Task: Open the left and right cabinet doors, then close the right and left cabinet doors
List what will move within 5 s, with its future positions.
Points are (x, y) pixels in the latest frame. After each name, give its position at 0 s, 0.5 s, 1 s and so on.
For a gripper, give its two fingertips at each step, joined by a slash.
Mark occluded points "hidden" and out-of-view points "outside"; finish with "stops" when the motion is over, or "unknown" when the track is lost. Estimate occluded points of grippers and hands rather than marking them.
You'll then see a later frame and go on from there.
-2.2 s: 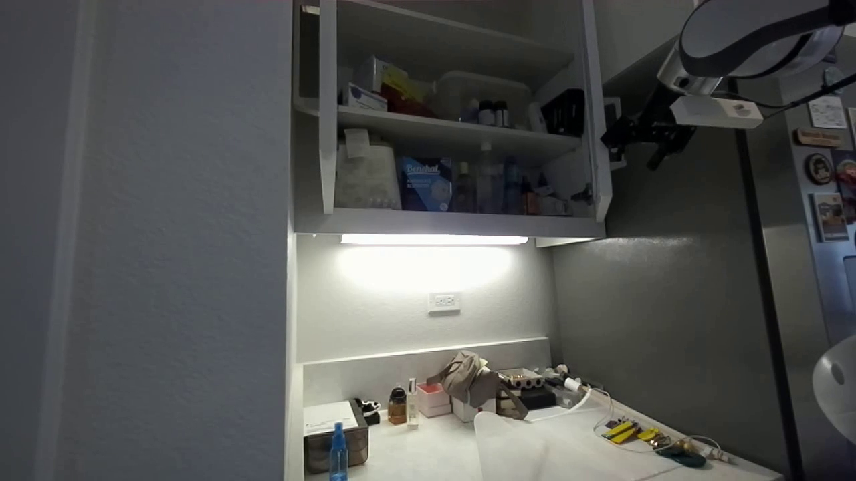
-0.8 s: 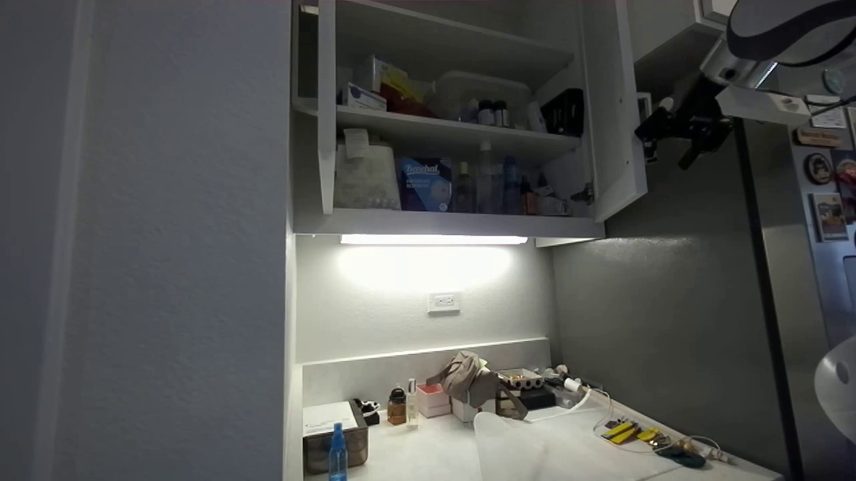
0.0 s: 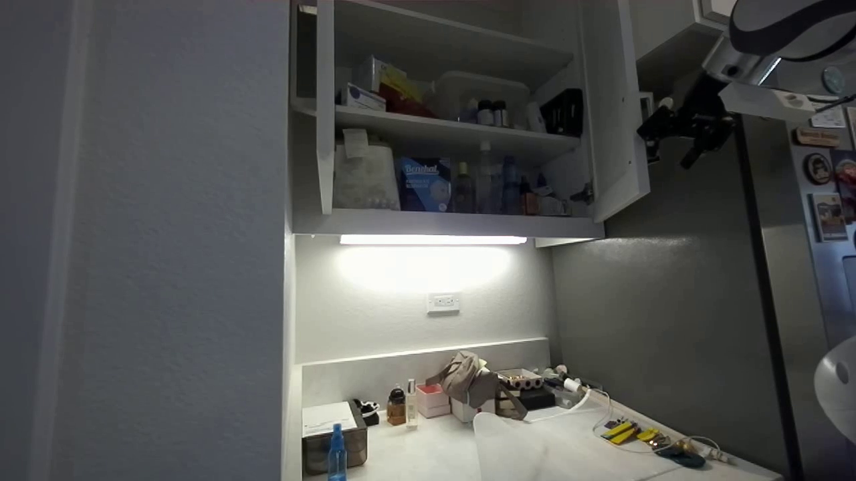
white cabinet door with metal handle: (614, 102) (614, 102) (614, 102) (614, 102) (614, 102) (614, 102) (616, 102) (620, 102) (629, 102) (641, 102) (645, 102)
gripper: (681, 166)/(644, 161) (686, 181)/(654, 177) (725, 203)/(691, 200) (689, 186)/(664, 182) (618, 162)/(605, 161) (600, 150)/(599, 150) (587, 147)/(587, 148) (608, 147)/(608, 147) (657, 140)/(657, 140) (662, 147)/(662, 147) (678, 151)/(677, 152)

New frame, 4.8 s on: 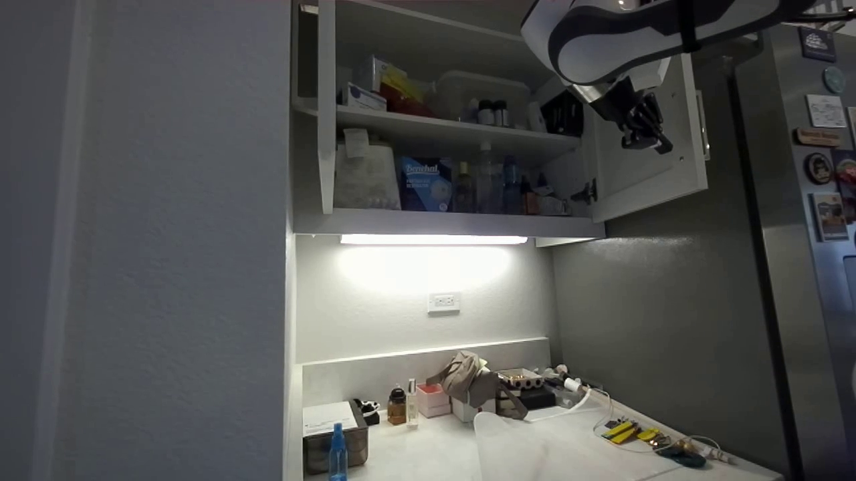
gripper: (665, 152)/(665, 152) (697, 148)/(697, 148) (723, 144)/(723, 145) (732, 153)/(731, 153) (690, 179)/(689, 180) (646, 178)/(636, 181) (610, 164)/(585, 166) (571, 140)/(541, 136) (556, 122)/(521, 117) stops

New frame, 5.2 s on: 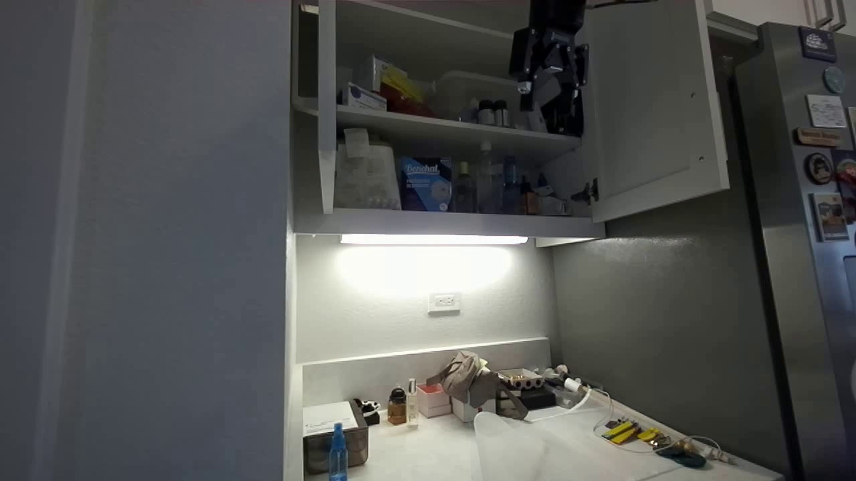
white cabinet door with metal handle: (654, 103) (654, 103) (654, 103) (654, 103) (654, 103) (654, 103) (654, 103) (653, 103) (650, 102) (644, 102) (627, 102)
gripper: (561, 115)/(527, 111) (642, 79)/(606, 73) (721, 48)/(679, 43) (761, 60)/(716, 61) (785, 61)/(737, 68) (800, 43)/(748, 54) (787, 37)/(737, 46) (751, 54)/(705, 63) (704, 70)/(679, 75) (679, 83)/(653, 87) (649, 83)/(612, 86)

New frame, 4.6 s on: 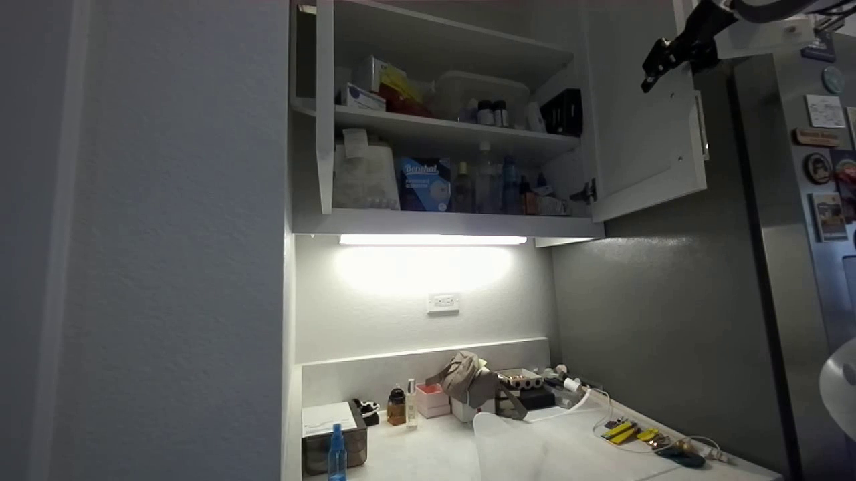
white cabinet door with metal handle: (642, 102) (623, 102) (591, 105) (564, 107) (555, 108) (546, 108) (541, 109) (537, 110) stops
gripper: (675, 83)/(645, 88) (640, 84)/(603, 87) (591, 92)/(557, 90) (544, 102)/(515, 84) (543, 79)/(516, 56) (567, 74)/(545, 44) (569, 57)/(556, 16) (568, 50)/(562, 7) (569, 51)/(565, 9) (565, 49)/(565, 8) (509, 140)/(514, 116)

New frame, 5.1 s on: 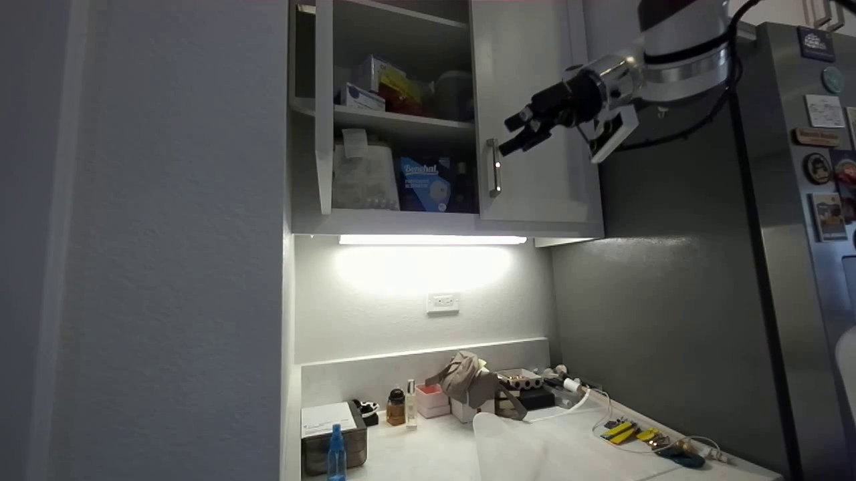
gripper: (500, 152)/(506, 130) (446, 173)/(454, 160) (439, 136)/(449, 122) (439, 101)/(448, 84) (430, 66)/(436, 48) (416, 50)/(413, 18) (402, 48)/(395, 8) (400, 48)/(394, 8) (371, 9)/outside (362, 11)/outside outside

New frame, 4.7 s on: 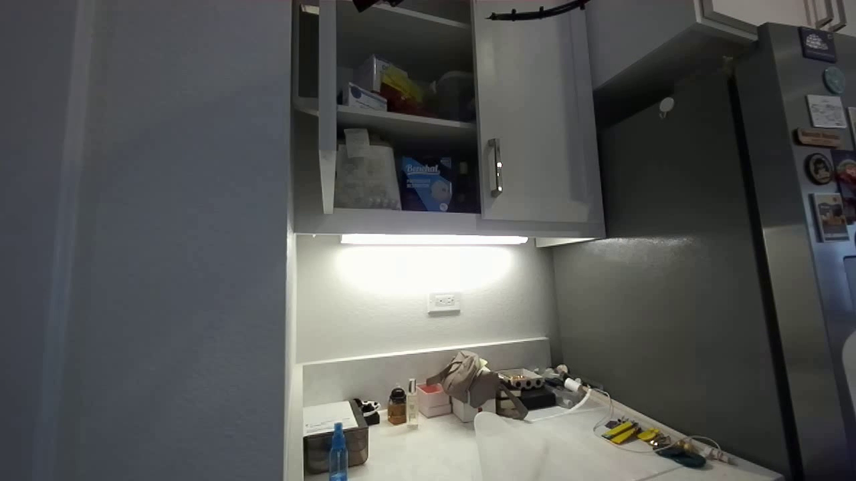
white cabinet door with metal handle: (326, 94) (326, 94) (331, 94) (362, 94) (380, 95) (392, 97) (402, 100) (411, 102) stops
gripper: (354, 3)/outside outside outside outside outside (476, 53)/(458, 68) (498, 69)/(482, 94) (506, 68)/(492, 101) (491, 55)/(479, 91) (461, 56)/(454, 87) (462, 94)/(460, 102)

